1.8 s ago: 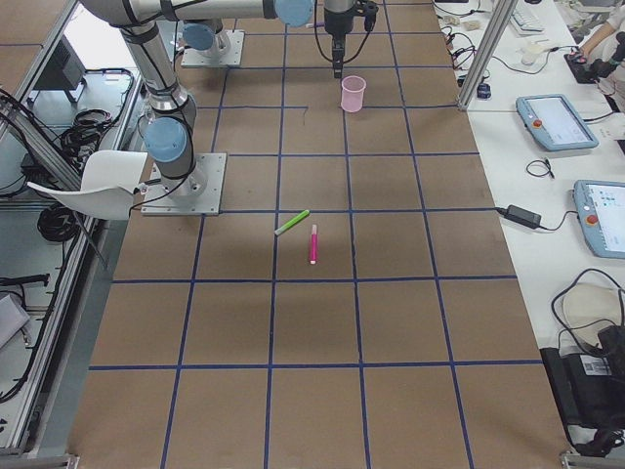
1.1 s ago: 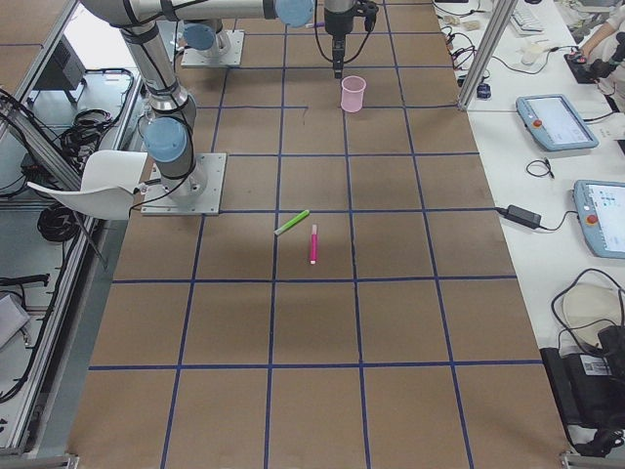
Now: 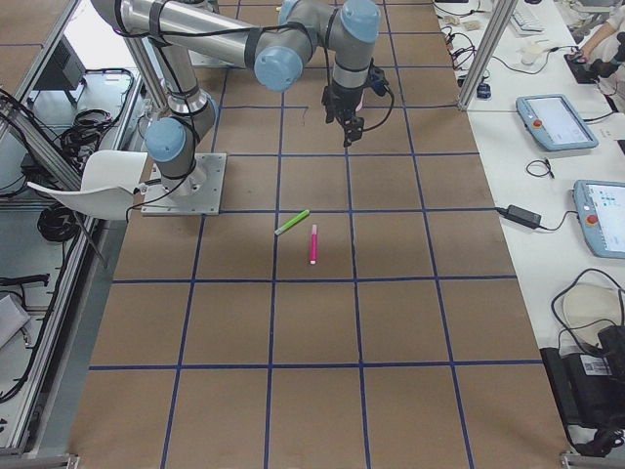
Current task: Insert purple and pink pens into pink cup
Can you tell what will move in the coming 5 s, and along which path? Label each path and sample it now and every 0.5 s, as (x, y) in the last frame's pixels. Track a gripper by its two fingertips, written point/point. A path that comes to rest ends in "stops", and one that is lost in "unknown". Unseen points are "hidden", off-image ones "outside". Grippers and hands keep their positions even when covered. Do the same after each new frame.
pink pen: (313, 244) hidden hidden hidden hidden hidden (319, 244) (332, 219) (346, 192) (354, 154) (357, 103)
robot's left gripper: outside outside outside outside outside outside/(333, 0) outside/(339, 9) (333, 8)/(339, 17) (331, 12)/(336, 20) (329, 16)/(334, 23) (328, 18)/(333, 24)
robot's right gripper: (330, 122)/(347, 144) (314, 175)/(342, 192) (312, 234)/(341, 241) (310, 247)/(338, 248) (307, 247)/(335, 246) (306, 245)/(331, 244) (314, 246)/(326, 245) (318, 245)/(324, 245) (335, 218)/(342, 217) (359, 144)/(366, 144) (361, 91)/(367, 91)

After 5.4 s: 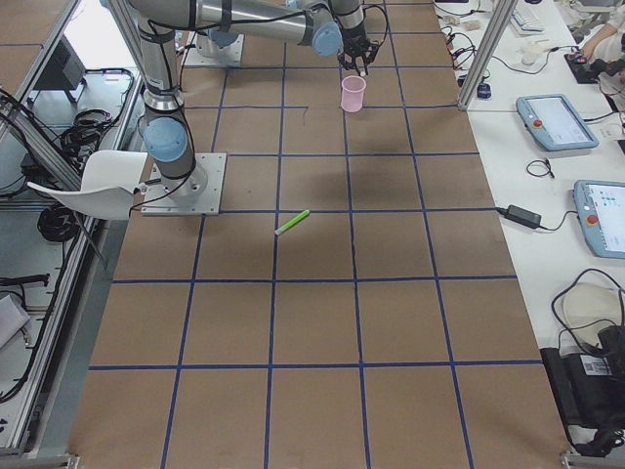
pink pen: (358, 66) (357, 72) (355, 78) (354, 84) (353, 90) stops
robot's left gripper: (329, 20)/(332, 24) (330, 20)/(332, 22) (341, 8)/(342, 9) outside/(349, 0) outside (365, 2)/(367, 4) (371, 25)/(373, 27) (369, 42)/(372, 44) (376, 52)/(379, 53) (372, 60)/(374, 62) (368, 65)/(369, 66)
robot's right gripper: (360, 75)/(366, 74) (358, 71)/(364, 69) (353, 78)/(358, 76) (350, 80)/(361, 75) (354, 75)/(377, 66) (362, 75)/(389, 72) (352, 63)/(377, 72) (339, 50)/(350, 67) (340, 38)/(345, 55) (349, 39)/(352, 56) (351, 42)/(352, 60)

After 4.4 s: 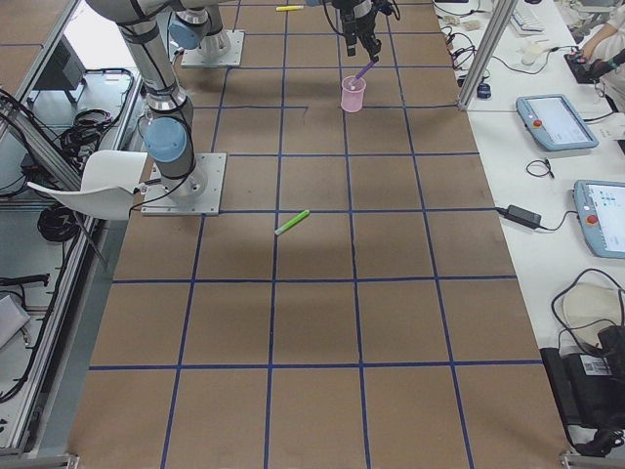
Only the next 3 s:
purple pen: (361, 73) (358, 79) (355, 85) stops
robot's left gripper: (374, 58)/(376, 60) (368, 64)/(370, 66) (366, 63)/(370, 66) (364, 54)/(374, 63) (364, 36)/(373, 47) (354, 6)/(356, 17) outside
robot's right gripper: (347, 38)/(351, 55) (351, 42)/(352, 60) (351, 44)/(352, 61) (352, 44)/(352, 62) (355, 49)/(355, 67) (355, 50)/(354, 68) (349, 50)/(348, 69)

